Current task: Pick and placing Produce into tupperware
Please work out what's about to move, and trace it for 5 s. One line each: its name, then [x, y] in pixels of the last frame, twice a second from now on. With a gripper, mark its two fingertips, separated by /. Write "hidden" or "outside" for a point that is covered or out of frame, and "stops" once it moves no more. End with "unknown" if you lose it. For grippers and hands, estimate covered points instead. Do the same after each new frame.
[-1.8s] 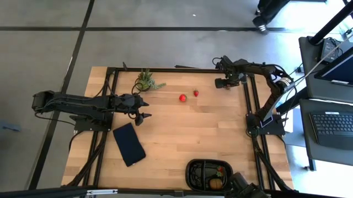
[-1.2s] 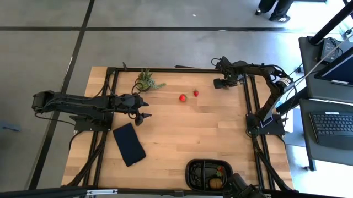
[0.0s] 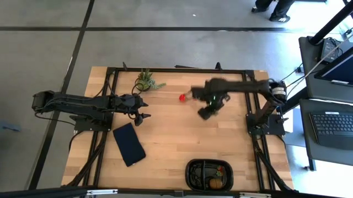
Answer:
robot's right gripper: [213, 114]/[216, 111] [209, 157]/[212, 154] [214, 172]/[217, 168] [213, 173]/[216, 169] [212, 174]/[217, 168] [208, 168]/[213, 161] [197, 150]/[201, 143] [188, 111]/[192, 105] [194, 88]/[199, 85] [193, 87]/[201, 82] [191, 86]/[201, 81]

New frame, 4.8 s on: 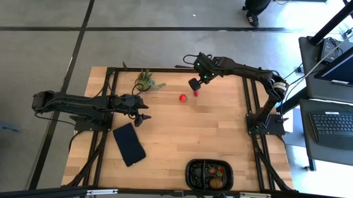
small red strawberry: [196, 93] [196, 93] [196, 93] [196, 93] [196, 93] [196, 93] [197, 93] [197, 93] [200, 100] [201, 105] hidden
robot's right gripper: [192, 87]/[201, 81] [191, 88]/[201, 83] [191, 94]/[201, 89] [191, 94]/[201, 89] [192, 96]/[202, 91] [192, 96]/[202, 92] [194, 96]/[200, 93] [195, 95]/[199, 94] [197, 98]/[201, 95] [203, 119]/[206, 115] [212, 158]/[216, 154]

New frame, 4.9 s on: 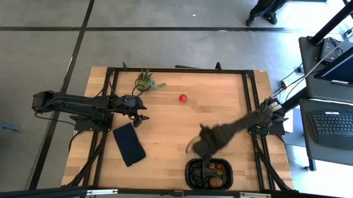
robot's right gripper: [214, 148]/[218, 144] [212, 170]/[216, 166] [213, 169]/[217, 164] [211, 172]/[216, 165] [207, 167]/[212, 160] [193, 140]/[197, 133] [171, 107]/[173, 100] [169, 97]/[171, 89] [170, 98]/[172, 86] [176, 96]/[180, 85] [181, 90]/[185, 80]

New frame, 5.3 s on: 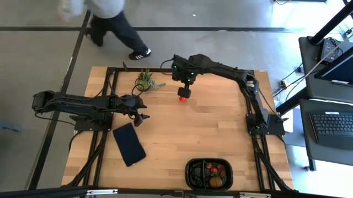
robot's right gripper: [180, 94]/[183, 83] [180, 95]/[181, 84] [179, 97]/[181, 85] [180, 102]/[181, 91] [181, 103]/[182, 92] [183, 104]/[184, 94] [183, 102]/[184, 96] [186, 104]/[186, 99] [183, 120]/[184, 114] [194, 157]/[196, 149] [214, 172]/[218, 165]

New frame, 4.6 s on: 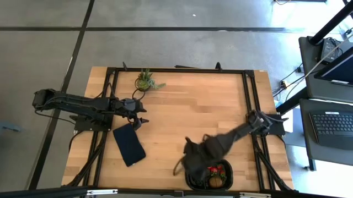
robot's left gripper: [147, 112]/[148, 121] [147, 112]/[149, 120] [147, 112]/[149, 120] [147, 112]/[149, 120] [148, 112]/[150, 120] [151, 110]/[153, 119] [157, 104]/[157, 115] [147, 95]/[148, 106] [138, 94]/[139, 106] [136, 97]/[136, 108] [137, 99]/[138, 109]
robot's right gripper: [197, 162]/[200, 154] [215, 173]/[219, 166] [216, 179]/[219, 170] [216, 179]/[219, 170] [211, 151]/[215, 143] [189, 125]/[190, 116] [174, 96]/[174, 86] [198, 85]/[200, 76] [218, 91]/[221, 82] [227, 94]/[230, 86] [231, 94]/[233, 87]

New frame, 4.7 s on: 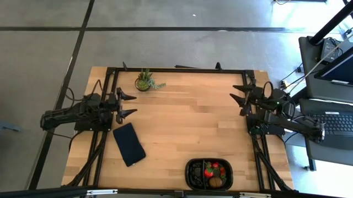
robot's right gripper: [230, 94]/[232, 86] [229, 94]/[232, 86] [223, 97]/[226, 90] [223, 97]/[226, 90] [221, 101]/[223, 94] stops

